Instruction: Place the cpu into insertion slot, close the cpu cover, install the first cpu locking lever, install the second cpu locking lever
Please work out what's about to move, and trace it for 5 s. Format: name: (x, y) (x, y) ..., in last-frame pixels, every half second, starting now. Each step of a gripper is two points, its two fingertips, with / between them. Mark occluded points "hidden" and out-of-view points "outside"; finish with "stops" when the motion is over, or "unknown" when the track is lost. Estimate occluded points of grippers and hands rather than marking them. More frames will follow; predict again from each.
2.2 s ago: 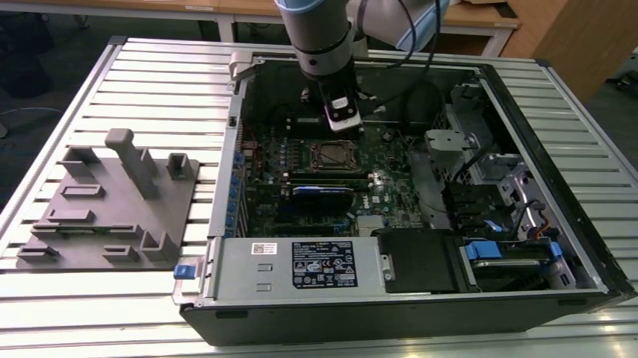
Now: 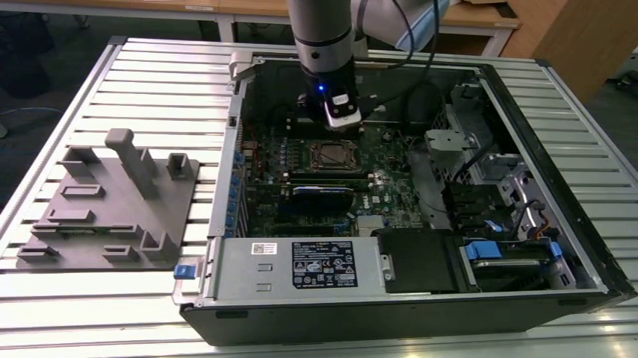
gripper: (338, 140)/(337, 140) (336, 141)/(336, 141) (331, 142)/(331, 142) (331, 142)/(331, 142) (331, 141)/(331, 140) (331, 140)/(331, 140) (331, 140)/(331, 140) (331, 141)/(331, 140) (330, 141)/(330, 141) stops

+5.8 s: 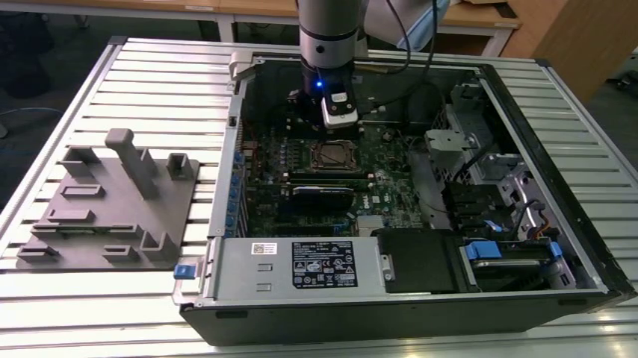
gripper: (323, 141)/(323, 141) (323, 141)/(323, 141) (323, 143)/(323, 143) (324, 143)/(324, 143) (324, 144)/(324, 144) (325, 146)/(325, 146) (329, 147)/(328, 147) (333, 147)/(332, 147) stops

